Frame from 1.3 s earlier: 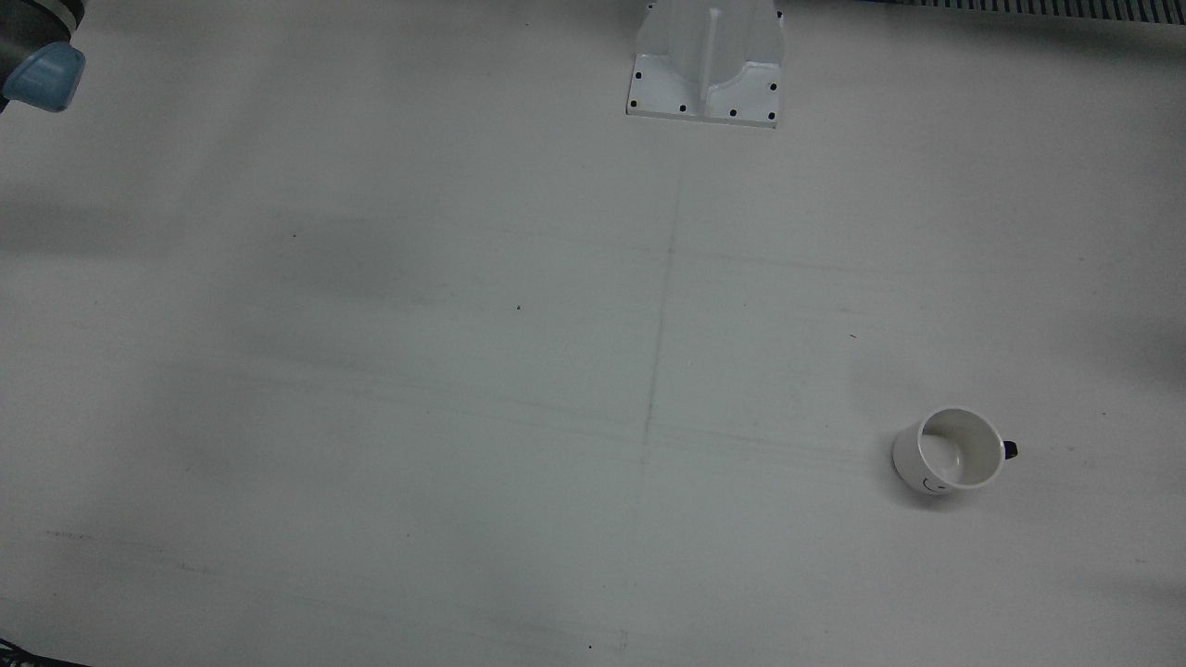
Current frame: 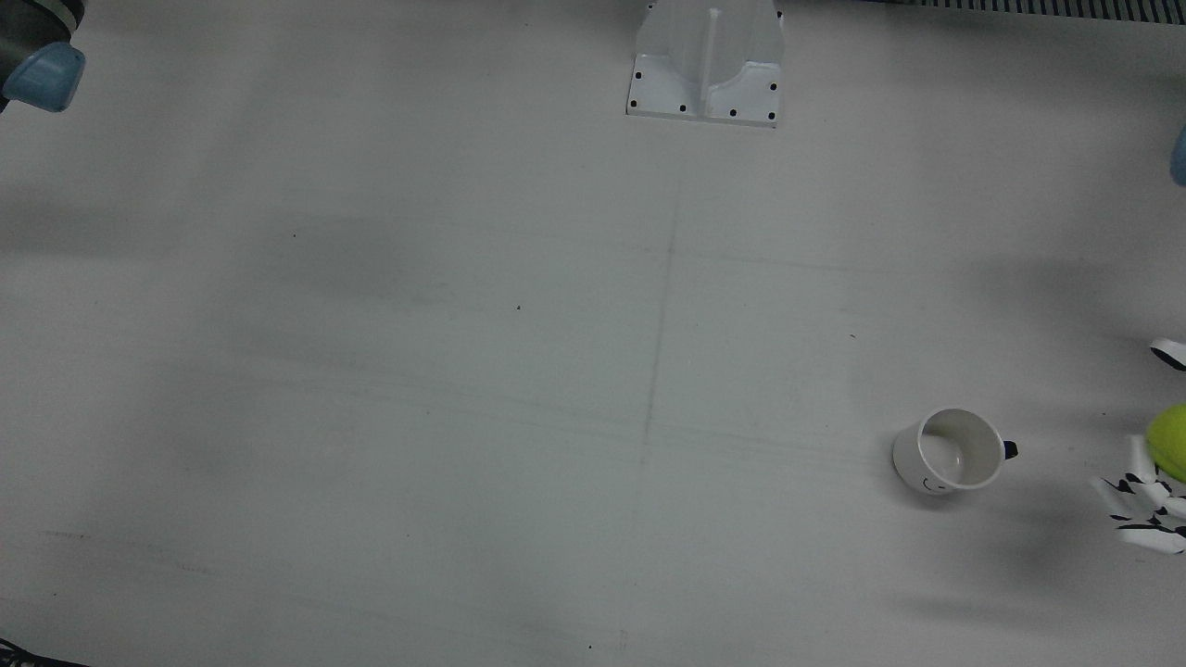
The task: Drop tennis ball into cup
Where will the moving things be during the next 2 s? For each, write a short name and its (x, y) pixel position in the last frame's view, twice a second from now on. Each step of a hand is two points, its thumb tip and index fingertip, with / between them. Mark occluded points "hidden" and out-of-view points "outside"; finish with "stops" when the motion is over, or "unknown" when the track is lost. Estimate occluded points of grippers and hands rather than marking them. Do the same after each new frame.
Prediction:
yellow-green tennis ball: (1184, 445) (1033, 429) (989, 435) (971, 446) (954, 457)
five-fingered robot hand: (1153, 346)/(1119, 532) (1001, 343)/(951, 507) (982, 346)/(934, 512) (995, 350)/(956, 525) (1009, 354)/(977, 538)

